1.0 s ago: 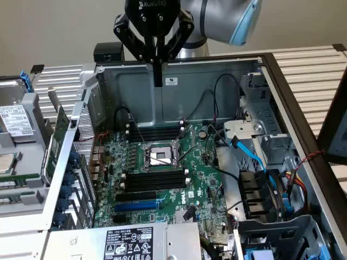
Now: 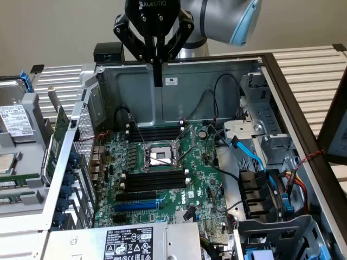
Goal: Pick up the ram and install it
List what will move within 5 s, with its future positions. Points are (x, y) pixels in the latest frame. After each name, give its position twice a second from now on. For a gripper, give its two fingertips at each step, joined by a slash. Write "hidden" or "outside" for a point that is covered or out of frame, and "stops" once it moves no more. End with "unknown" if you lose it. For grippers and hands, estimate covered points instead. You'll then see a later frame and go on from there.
black Robotiq gripper: (157, 87)/(160, 87) (147, 88)/(151, 87) (137, 88)/(141, 88) (127, 89)/(131, 89) (117, 90)/(121, 90) (106, 91)/(109, 90) (93, 92)/(96, 91) (79, 93)/(82, 92) (66, 94)/(69, 93) (53, 95)/(56, 95) (40, 96)/(43, 96)

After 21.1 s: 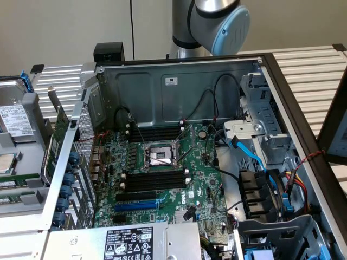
black Robotiq gripper: outside outside outside outside (1, 152)/(0, 164) (2, 156)/(0, 167) (3, 160)/(0, 172) (3, 163)/(0, 175) (4, 166)/(0, 179) (5, 169)/(1, 182) (7, 174)/(2, 187)

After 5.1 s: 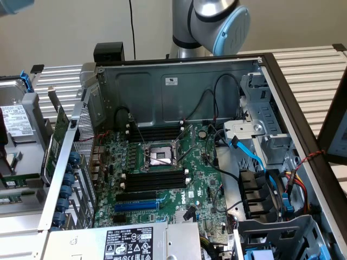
green RAM stick: (9, 199) (9, 199) (9, 199) (9, 199) (9, 199) (9, 199) (9, 199) (8, 197) (6, 189) (4, 179) (2, 172)
black Robotiq gripper: (7, 174)/(2, 187) (9, 178)/(4, 192) (11, 182)/(6, 195) (12, 184)/(7, 198) (13, 186)/(8, 200) (14, 188)/(10, 202) (14, 192)/(11, 202) (12, 194)/(11, 198) (8, 186)/(7, 190) (4, 177)/(3, 180) (0, 169)/(0, 172)

